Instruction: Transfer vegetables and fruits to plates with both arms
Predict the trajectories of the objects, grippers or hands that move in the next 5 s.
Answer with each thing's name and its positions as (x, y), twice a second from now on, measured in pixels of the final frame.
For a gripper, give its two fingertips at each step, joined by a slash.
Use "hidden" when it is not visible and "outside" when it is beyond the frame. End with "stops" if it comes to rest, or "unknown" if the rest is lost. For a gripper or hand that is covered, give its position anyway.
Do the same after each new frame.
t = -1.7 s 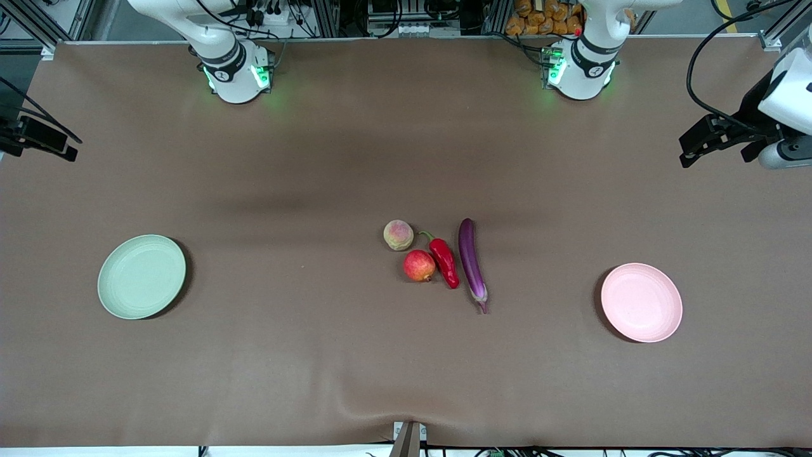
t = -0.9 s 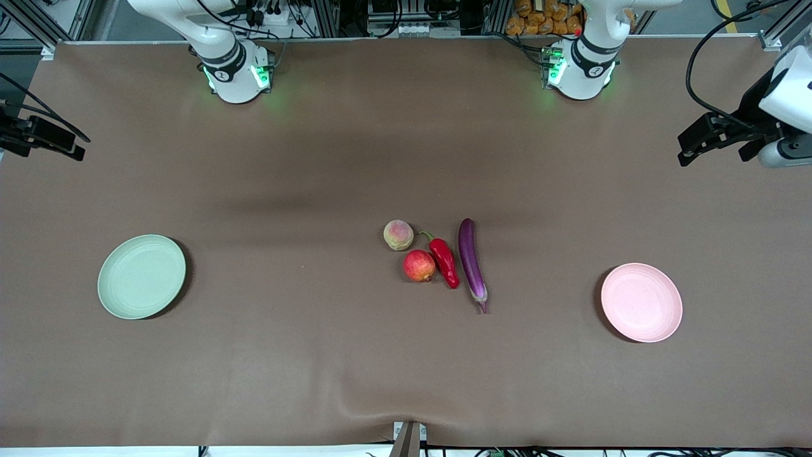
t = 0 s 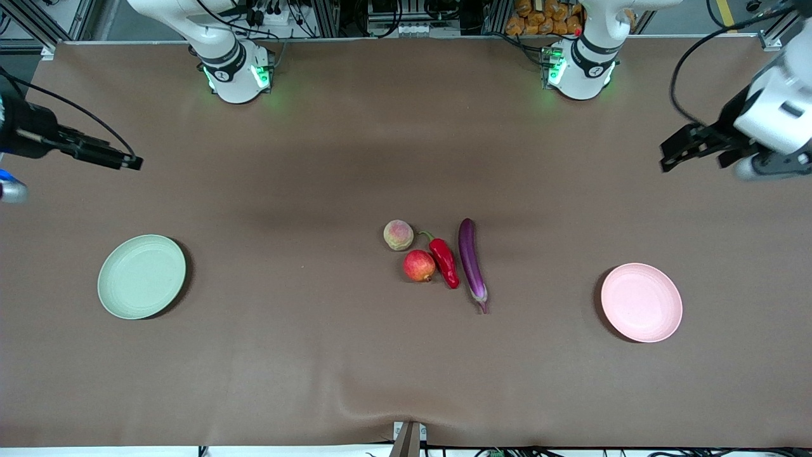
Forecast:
pale peach: (398, 235) (398, 235) (398, 235) (398, 235) (398, 235) (398, 235) (398, 235) (396, 237) (337, 223) (228, 208) (139, 224)
purple eggplant: (472, 263) (472, 263) (472, 263) (472, 263) (476, 265) (570, 270) (634, 281) (646, 291) stops
robot's left gripper: (664, 169)/(717, 164) (544, 233)/(583, 220) (468, 267)/(496, 248) (466, 272)/(484, 259) (472, 274)/(483, 266) (557, 287)/(570, 281) (642, 288)/(655, 285) (644, 298)/(663, 293) (586, 304)/(618, 292) (486, 291)/(512, 271) (446, 283)/(466, 264)
robot's right gripper: (109, 149)/(140, 163) (160, 148)/(182, 179) (223, 167)/(244, 200) (298, 183)/(313, 216) (363, 210)/(371, 241) (381, 221)/(388, 251) (390, 221)/(397, 250) (396, 226)/(401, 250) (348, 215)/(356, 245) (210, 190)/(226, 221) (124, 219)/(149, 238)

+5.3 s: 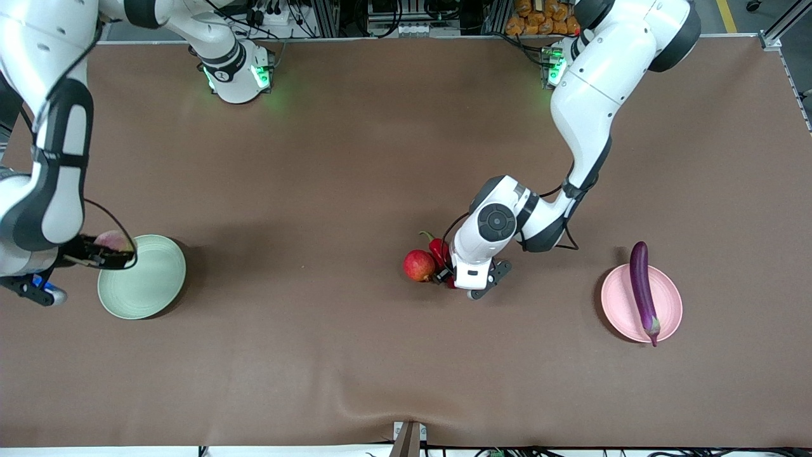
pale peach: (114, 245) (121, 263) (115, 285) (110, 293) stops
red pomegranate: (420, 265) (400, 274) (406, 275) (405, 273) (403, 274) (401, 276) (403, 277) (404, 280) (367, 275) (259, 260) (187, 248)
red chili pepper: (443, 260) (485, 269) (575, 279) (618, 286) (621, 292) stops
robot's left gripper: (440, 278)/(456, 263) (472, 285)/(479, 279) (580, 296)/(590, 292) (635, 301)/(645, 298) (630, 309)/(655, 302) (665, 301)/(708, 293) (681, 218)/(735, 211) (702, 169)/(754, 162) (701, 144)/(753, 137) stops
robot's right gripper: (101, 243)/(129, 256) (98, 269)/(127, 278) (133, 244)/(163, 259) (222, 230)/(245, 256) (318, 247)/(333, 279) (370, 264)/(378, 296) (394, 264)/(400, 295) (401, 272)/(406, 298) (368, 265)/(375, 296) (247, 245)/(262, 275) (180, 241)/(199, 262)

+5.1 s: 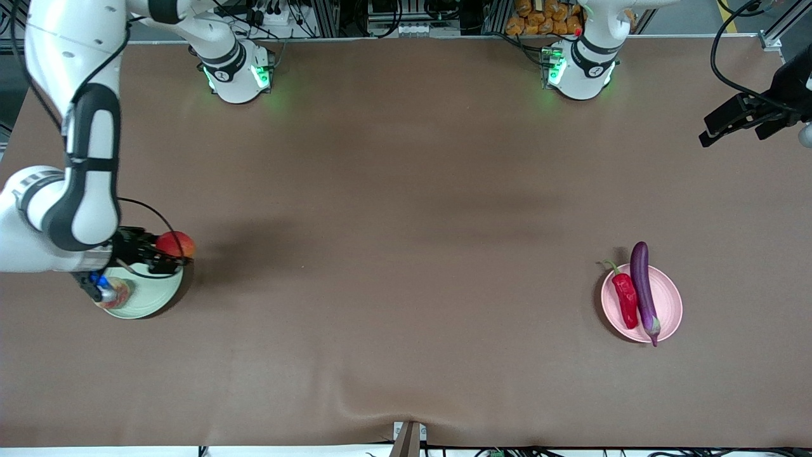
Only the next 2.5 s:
red pomegranate: (175, 246) (163, 271) (154, 289) (154, 267) (154, 251) (154, 251)
robot's right gripper: (167, 241)/(186, 260) (123, 259)/(146, 272) (125, 286)/(151, 298) (103, 284)/(133, 293) (60, 231)/(101, 235) (40, 171)/(88, 173)

